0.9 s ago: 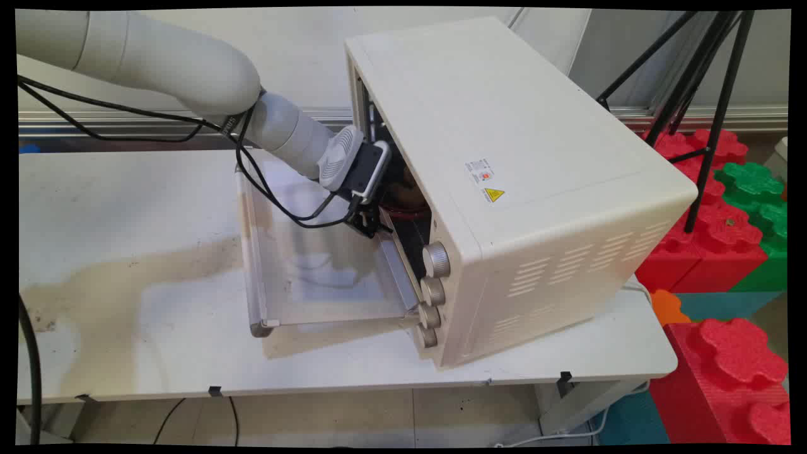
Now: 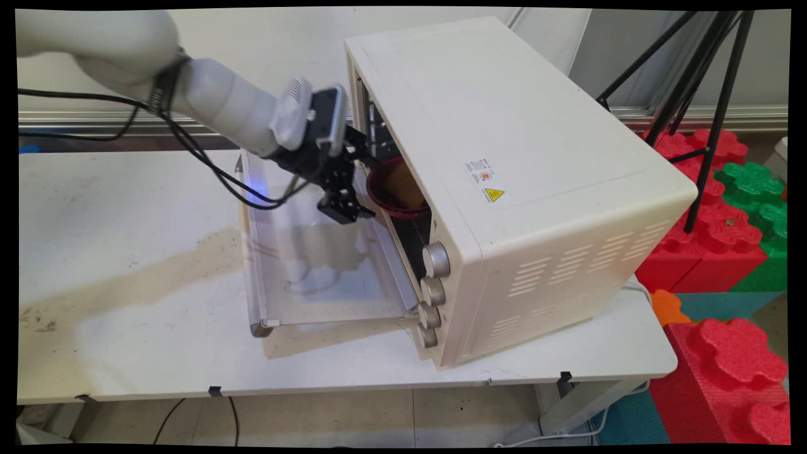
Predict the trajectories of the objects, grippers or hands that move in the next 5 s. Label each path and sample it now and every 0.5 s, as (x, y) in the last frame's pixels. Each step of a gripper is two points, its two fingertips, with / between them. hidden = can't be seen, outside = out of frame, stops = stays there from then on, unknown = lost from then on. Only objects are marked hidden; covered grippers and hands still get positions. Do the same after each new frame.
glass oven door: (318, 237) (318, 237) (318, 237) (318, 237) (318, 237) (318, 237) (318, 237) (318, 237) (318, 237) (318, 232) (323, 220)
black robot gripper: (381, 166)/(373, 216) (334, 141)/(334, 191) (268, 141)/(271, 192) (222, 157)/(225, 206) (192, 179)/(195, 227) (190, 197)/(193, 243) (206, 212)/(210, 257) (230, 235)/(233, 255) (250, 243)/(251, 249) (262, 237)/(263, 242) (275, 218)/(276, 224)

